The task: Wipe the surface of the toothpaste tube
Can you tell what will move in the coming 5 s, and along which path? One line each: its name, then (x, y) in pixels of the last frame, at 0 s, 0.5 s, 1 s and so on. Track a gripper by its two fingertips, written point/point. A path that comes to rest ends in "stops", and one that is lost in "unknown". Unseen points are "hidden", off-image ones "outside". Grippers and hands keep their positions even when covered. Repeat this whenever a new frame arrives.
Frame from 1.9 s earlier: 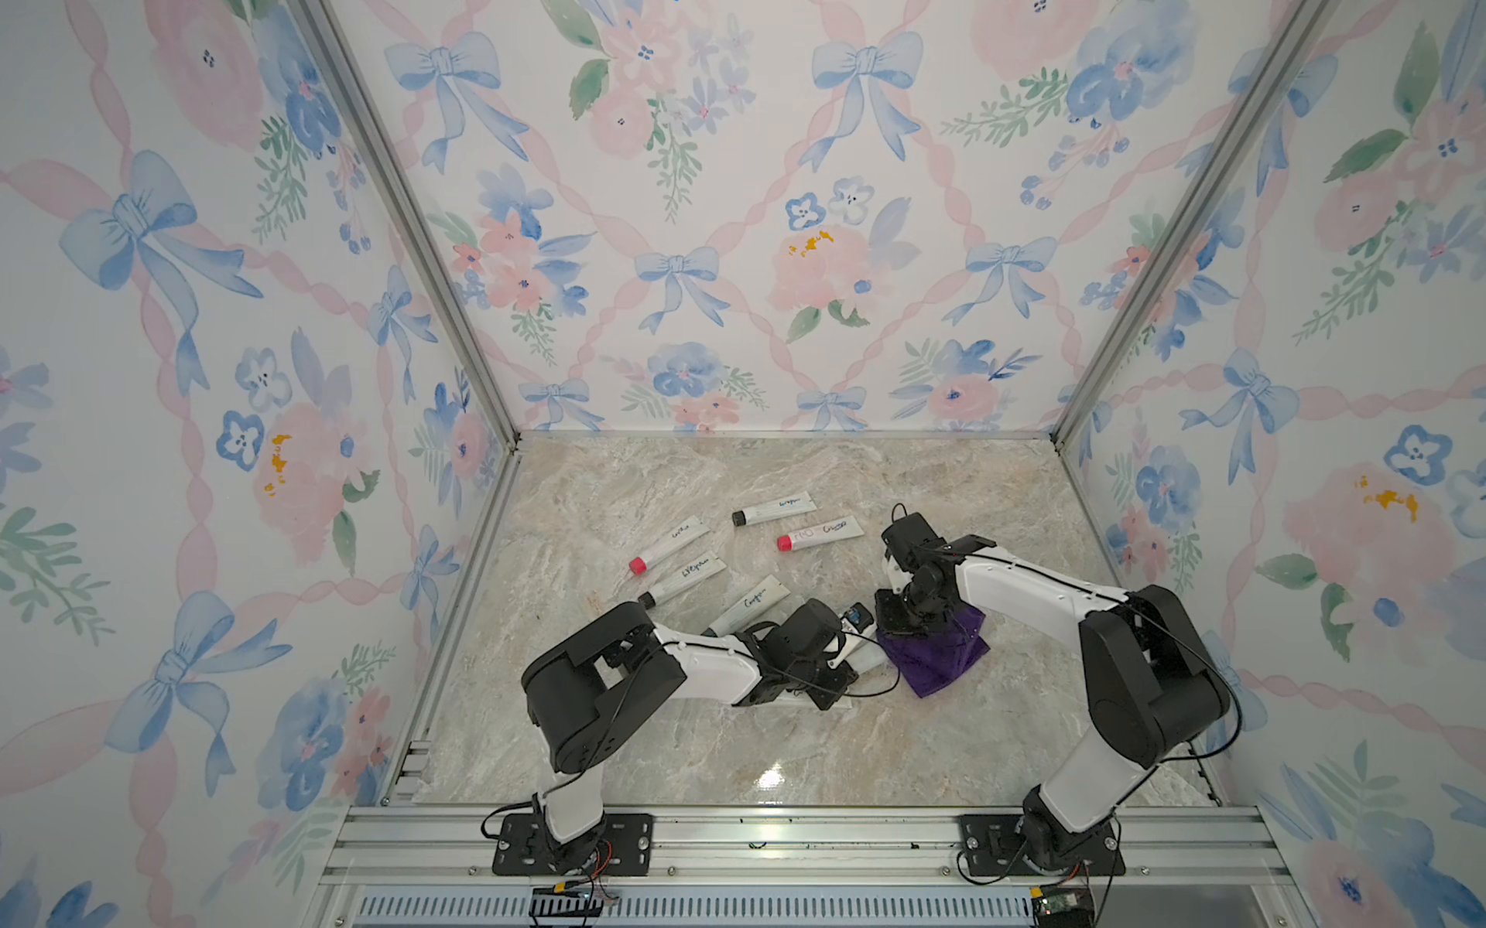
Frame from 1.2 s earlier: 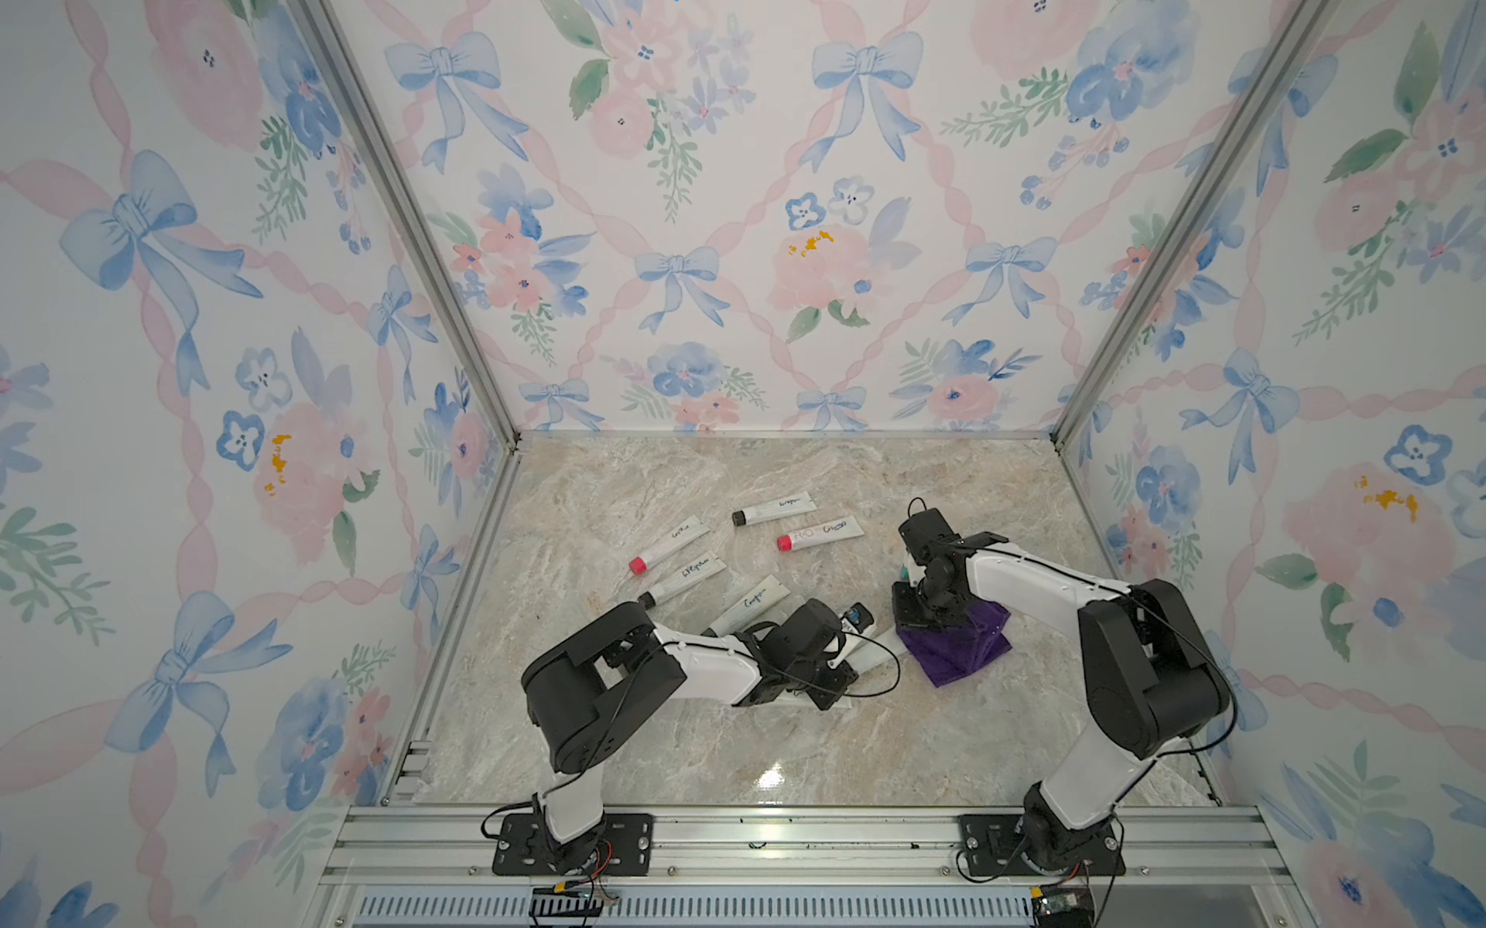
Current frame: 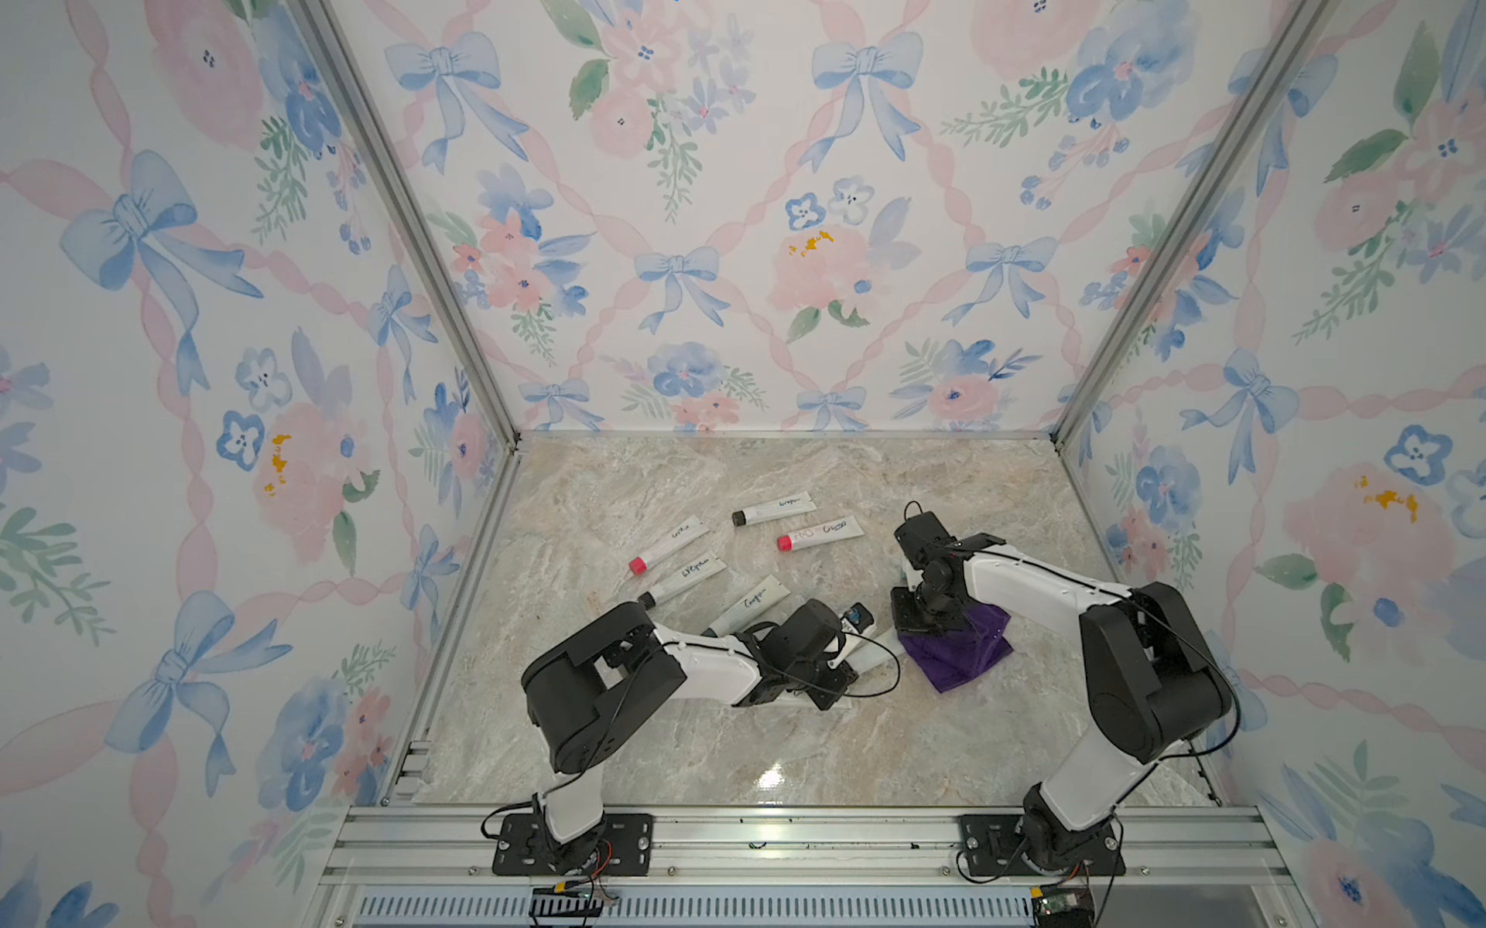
purple cloth: (954, 643) (931, 650) (961, 640) (931, 650) (945, 642) (950, 642) (933, 650) (940, 651) (952, 659) (976, 665) (988, 673)
white tube with teal cap: (866, 657) (864, 657) (866, 657) (864, 657) (864, 657) (866, 657) (864, 657) (864, 657) (860, 648) (865, 630) (897, 623)
robot's left gripper: (846, 667)/(854, 678) (845, 667)/(854, 678) (846, 667)/(854, 677) (845, 667)/(854, 678) (845, 667)/(854, 677) (845, 667)/(854, 678) (844, 667)/(853, 678) (844, 667)/(853, 678) (843, 666)/(852, 677) (824, 645)/(834, 654) (877, 639)/(886, 649)
robot's right gripper: (903, 631)/(911, 631) (884, 635)/(892, 635) (912, 628)/(920, 629) (881, 636)/(890, 636) (906, 627)/(914, 628) (895, 632)/(903, 632) (886, 635)/(894, 635) (908, 634)/(917, 634) (879, 642)/(886, 643) (944, 628)/(953, 630) (946, 646)/(955, 648)

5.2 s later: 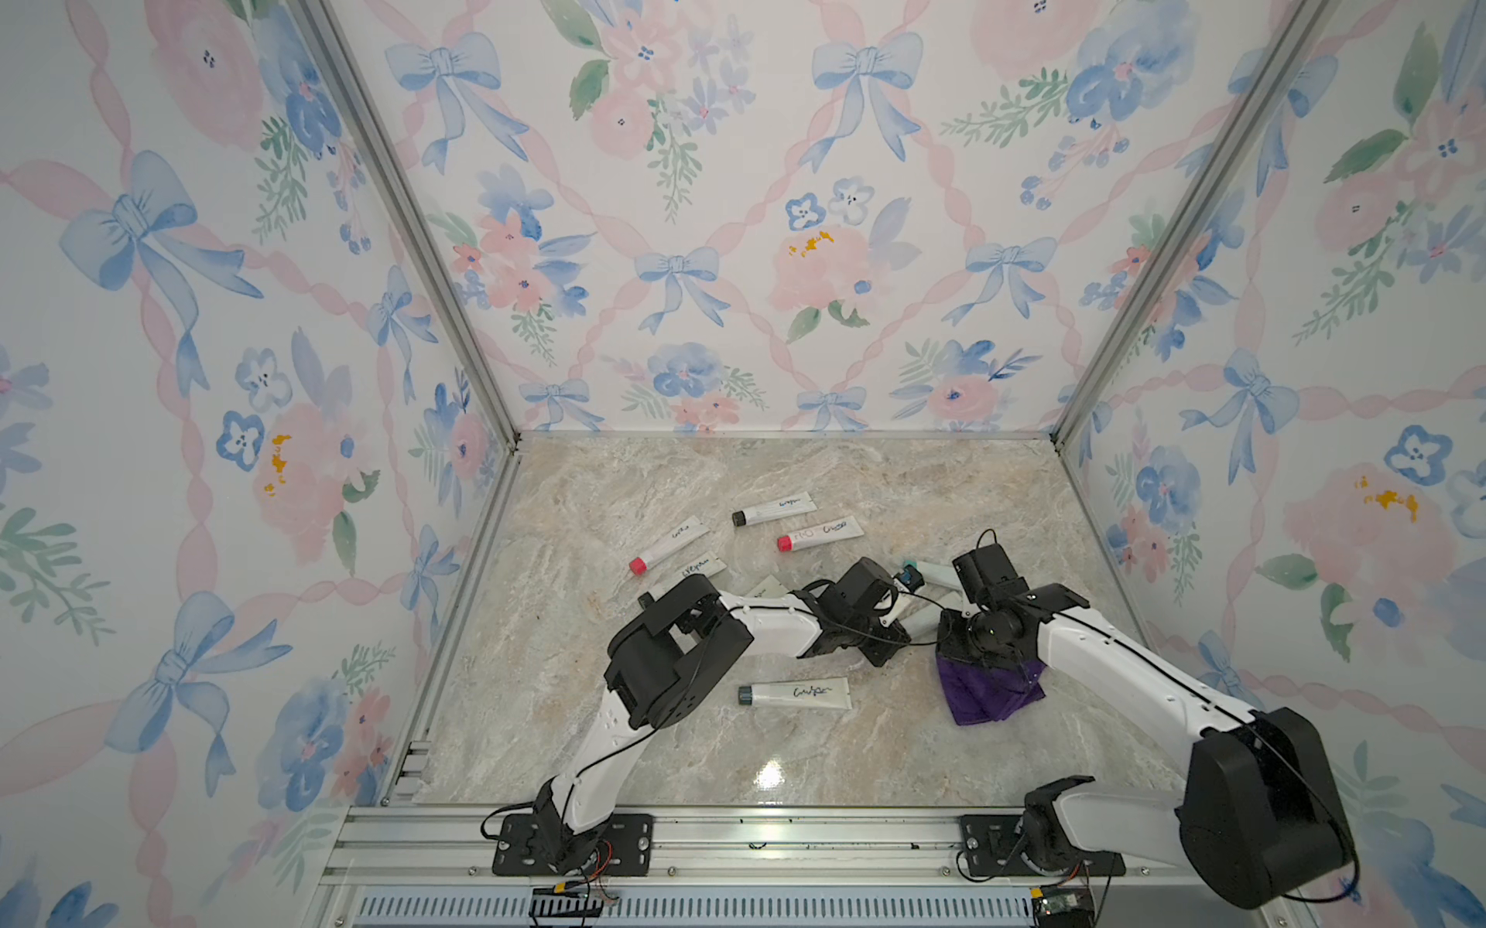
white tube with teal cap: (915, 624) (936, 601) (934, 587) stops
white tube with pink cap: (820, 534) (820, 534) (820, 534) (820, 534) (820, 534) (820, 534) (832, 554) (873, 641) (887, 655) (899, 659) (899, 661)
robot's left gripper: (898, 632)/(907, 642) (921, 609)/(931, 618) (902, 589)/(922, 605) (861, 547)/(893, 568) (787, 520)/(819, 531) (782, 527)/(813, 537) (790, 542)/(812, 550) (794, 554)/(804, 558) (813, 602)/(824, 609) (838, 659)/(847, 669) (872, 676)/(881, 687)

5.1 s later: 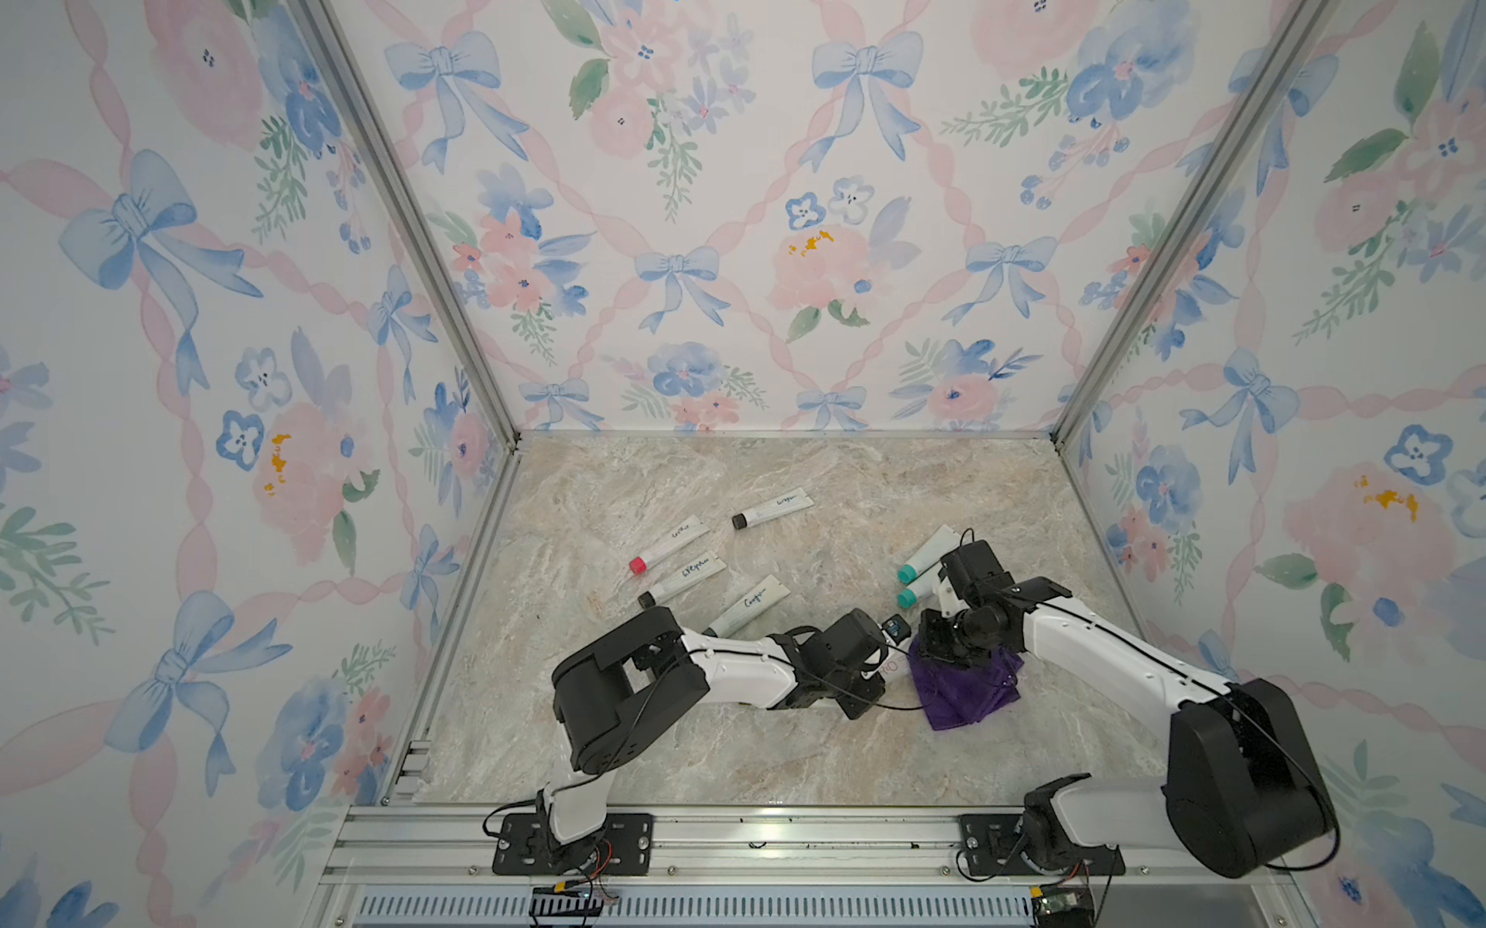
purple cloth: (964, 680) (968, 673) (973, 666) (968, 664) (944, 659) (940, 659) (949, 665) (947, 668) (960, 668) stops
robot's right gripper: (935, 648)/(944, 650) (908, 655)/(917, 657) (923, 643)/(932, 644) (918, 642)/(927, 644) (880, 637)/(888, 639) (896, 639)/(904, 641) (902, 645)/(911, 646) (889, 650)/(899, 652) (919, 643)/(929, 646) (897, 654)/(907, 655) (933, 642)/(943, 645)

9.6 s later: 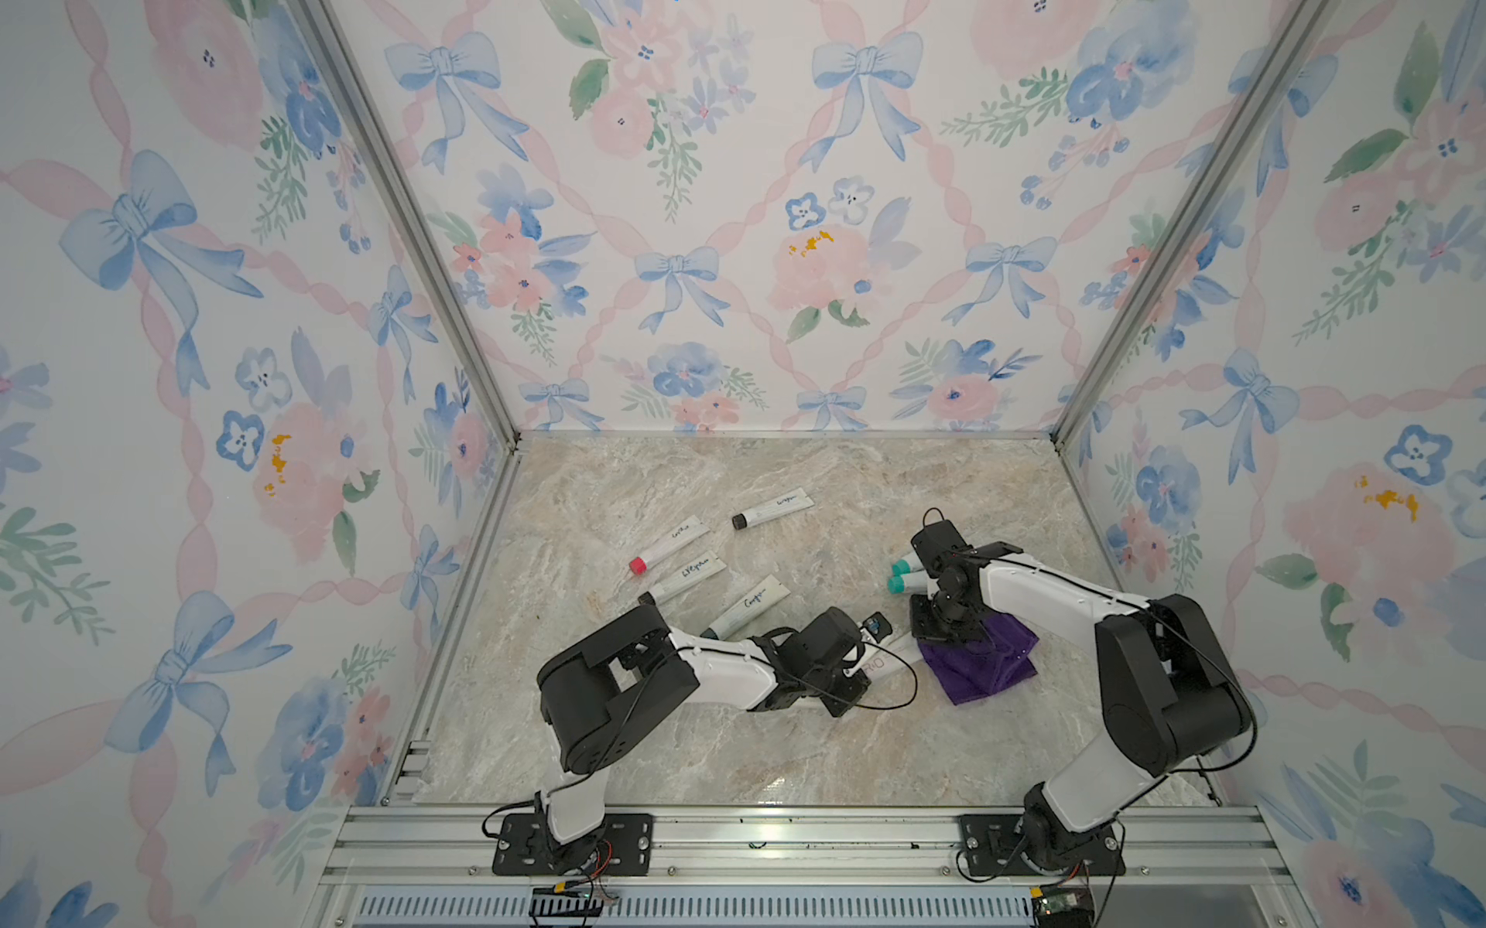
purple cloth: (977, 657) (955, 660) (960, 659) (954, 660) (952, 660) (967, 655) (944, 663) (967, 652) (952, 659) (981, 662) (1002, 668)
white tube with pink cap: (882, 664) (881, 665) (881, 665) (881, 665) (881, 665) (882, 664) (880, 664) (882, 664) (880, 663) (878, 652) (846, 621)
robot's left gripper: (857, 672)/(866, 684) (857, 672)/(866, 684) (857, 671)/(866, 683) (857, 671)/(866, 683) (857, 670)/(866, 682) (857, 670)/(866, 682) (856, 670)/(866, 682) (857, 670)/(866, 681) (856, 670)/(866, 682) (850, 662)/(859, 674) (817, 641)/(827, 651)
robot's right gripper: (923, 639)/(934, 640) (894, 643)/(904, 644) (924, 638)/(934, 639) (900, 640)/(909, 641) (905, 637)/(915, 639) (913, 636)/(923, 637) (894, 643)/(904, 645) (918, 635)/(928, 636) (896, 642)/(906, 643) (934, 637)/(944, 639) (955, 638)/(965, 641)

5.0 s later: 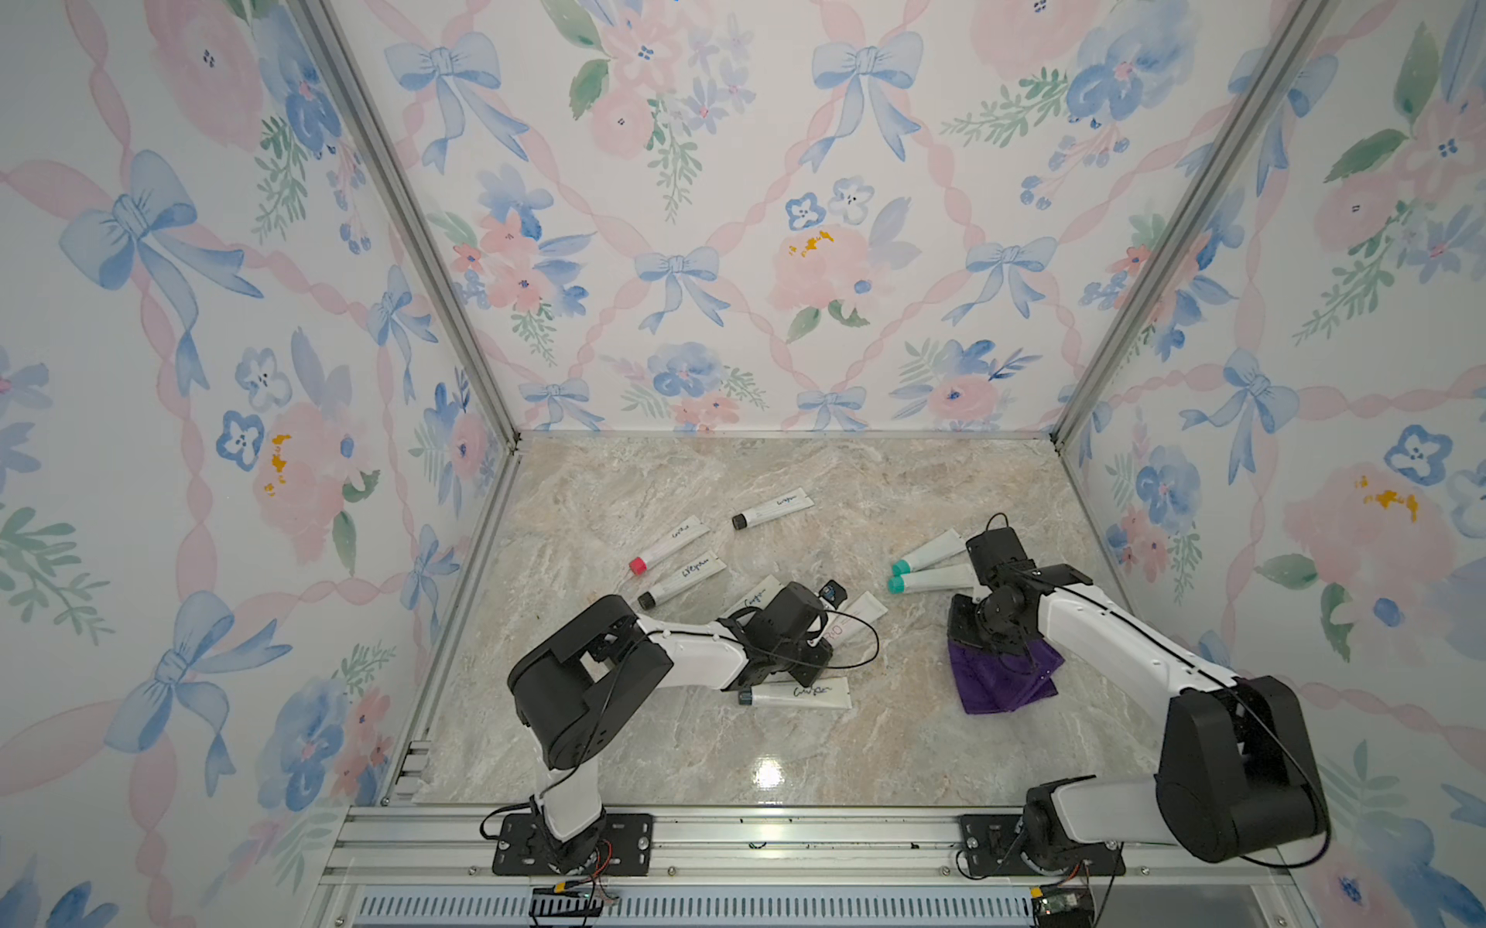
white tube with pink cap: (845, 624) (858, 579) (875, 547) (892, 541) stops
white tube with dark brown cap: (773, 510) (773, 510) (773, 510) (773, 510) (773, 510) (773, 510) (773, 510) (775, 509) (769, 506) (787, 517) (824, 566)
robot's left gripper: (818, 643)/(829, 652) (821, 592)/(832, 600) (859, 560)/(869, 567) (873, 557)/(890, 567) (833, 533)/(861, 546) (751, 488)/(782, 495) (740, 504)/(771, 509) (749, 512)/(777, 518) (759, 521)/(777, 526) (777, 537)/(786, 540) (810, 579)/(820, 585)

